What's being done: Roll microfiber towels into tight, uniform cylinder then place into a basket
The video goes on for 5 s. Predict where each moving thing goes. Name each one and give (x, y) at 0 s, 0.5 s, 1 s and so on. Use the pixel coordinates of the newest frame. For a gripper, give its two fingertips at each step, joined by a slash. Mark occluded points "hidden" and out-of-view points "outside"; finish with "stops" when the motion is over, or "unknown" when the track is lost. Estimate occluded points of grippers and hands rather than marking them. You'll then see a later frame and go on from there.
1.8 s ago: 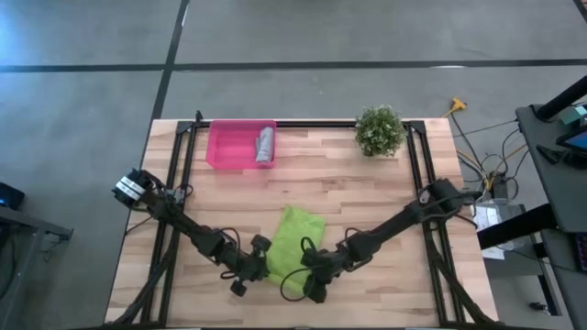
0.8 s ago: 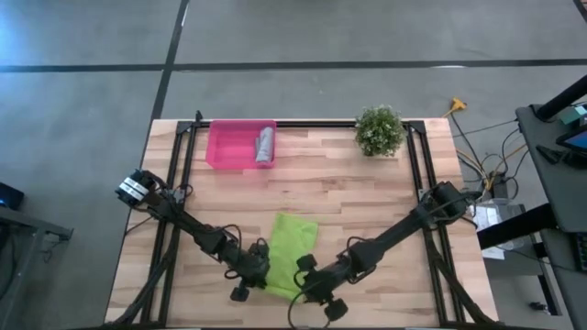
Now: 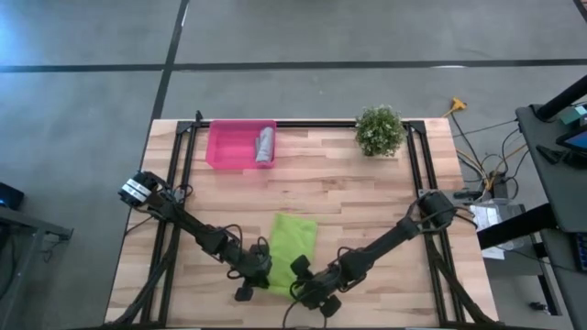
green microfiber towel: (290, 256) (290, 256) (290, 256) (288, 262) (289, 265) (291, 264) (291, 263) (292, 262) (296, 263) (305, 265) (309, 269)
robot's left gripper: (268, 285)/(268, 286) (268, 284)/(268, 286) (269, 285)/(268, 286) (263, 290)/(263, 292) (260, 291)/(259, 293) (267, 291)/(267, 291) (272, 292)/(268, 304) (275, 293)/(273, 302) (275, 298)/(275, 298) (286, 300)/(286, 300) (287, 299)/(287, 299)
robot's right gripper: (300, 295)/(295, 287) (302, 295)/(298, 290) (302, 299)/(299, 294) (302, 300)/(301, 300) (305, 310)/(305, 310) (305, 302)/(305, 302) (302, 298)/(302, 298) (302, 298)/(302, 298) (303, 301)/(303, 301) (308, 302)/(307, 294) (320, 302)/(320, 293)

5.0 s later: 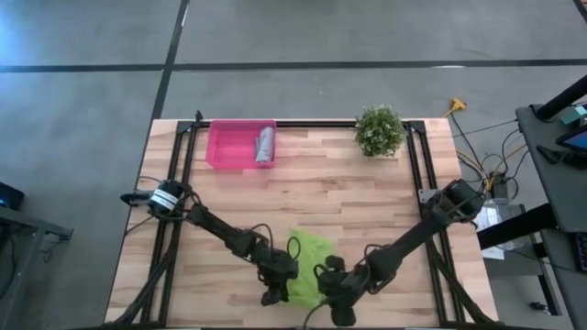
green microfiber towel: (309, 269) (309, 269) (307, 262) (306, 256) (305, 249) (306, 241) (306, 242) (307, 244) (309, 246) stops
robot's left gripper: (287, 299)/(287, 299) (288, 299)/(288, 299) (289, 298)/(289, 298) (296, 292)/(296, 292) (300, 280)/(300, 280) (303, 273)/(303, 273) (302, 274)/(302, 274) (302, 274)/(302, 274) (303, 277)/(303, 278) (289, 271)/(289, 274) (288, 262)/(287, 266)
robot's right gripper: (320, 302)/(320, 293) (318, 271)/(318, 270) (320, 247)/(320, 247) (316, 234)/(316, 234) (325, 238)/(325, 238) (331, 279)/(330, 273) (321, 279)/(319, 271) (322, 274)/(321, 270) (321, 279)/(321, 279) (325, 287)/(325, 287) (327, 288)/(327, 288)

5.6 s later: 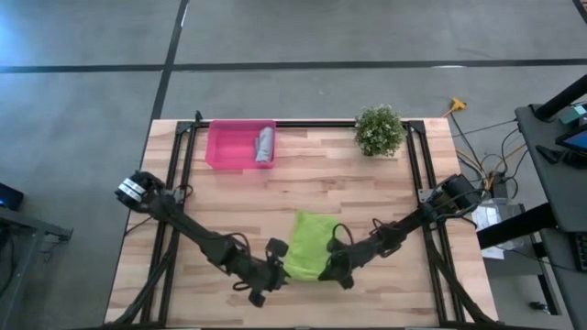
robot's left gripper: (291, 276)/(289, 280) (294, 274)/(291, 280) (297, 262)/(293, 279) (293, 251)/(293, 269) (295, 272)/(294, 282) (301, 267)/(300, 277) (303, 267)/(302, 277) (304, 274)/(303, 284) (302, 275)/(301, 285) (300, 286)/(300, 286) (303, 289)/(303, 289)

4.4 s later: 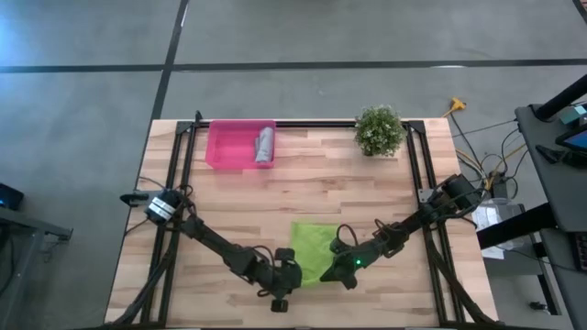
robot's right gripper: (324, 282)/(324, 282) (328, 282)/(328, 280) (330, 294)/(328, 284) (332, 303)/(329, 296) (329, 285)/(327, 278) (328, 285)/(326, 278) (328, 284)/(326, 277) (333, 287)/(331, 278) (331, 276)/(329, 269) (333, 283)/(328, 268) (334, 283)/(333, 278)

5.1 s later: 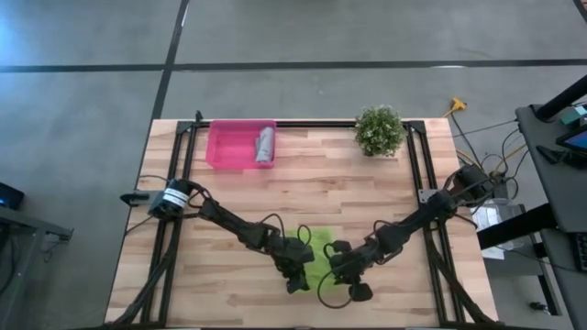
robot's left gripper: (307, 290)/(307, 290) (305, 292)/(305, 292) (300, 287)/(300, 287) (298, 289)/(298, 289) (298, 289)/(298, 289) (298, 290)/(298, 290) (298, 291)/(298, 291) (299, 291)/(299, 291) (296, 282)/(296, 291) (296, 285)/(292, 298) (299, 275)/(294, 284)
robot's right gripper: (334, 283)/(334, 282) (333, 287)/(333, 287) (335, 286)/(335, 286) (340, 272)/(340, 271) (329, 279)/(329, 278) (313, 296)/(313, 296) (311, 285)/(311, 285) (314, 285)/(314, 285) (317, 287)/(317, 287) (316, 285)/(316, 285) (314, 284)/(314, 284)

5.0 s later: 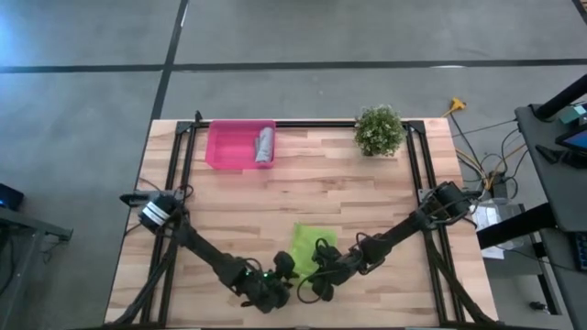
green microfiber towel: (311, 258) (311, 257) (311, 257) (311, 257) (309, 258) (302, 262) (299, 262) (298, 261) (297, 261) (297, 261) (297, 266)
robot's left gripper: (299, 275)/(294, 284) (300, 272)/(295, 280) (299, 272)/(294, 281) (298, 274)/(294, 282) (294, 284)/(294, 284) (295, 293)/(295, 293) (300, 293)/(300, 293) (298, 291)/(298, 292) stops
robot's right gripper: (314, 284)/(314, 284) (313, 284)/(313, 283) (313, 283)/(313, 283) (313, 283)/(313, 283) (313, 284)/(313, 284) (312, 284)/(312, 283) (318, 299)/(315, 286) (318, 282)/(316, 271) (316, 289)/(312, 277) (311, 284)/(310, 279) (312, 289)/(312, 288)

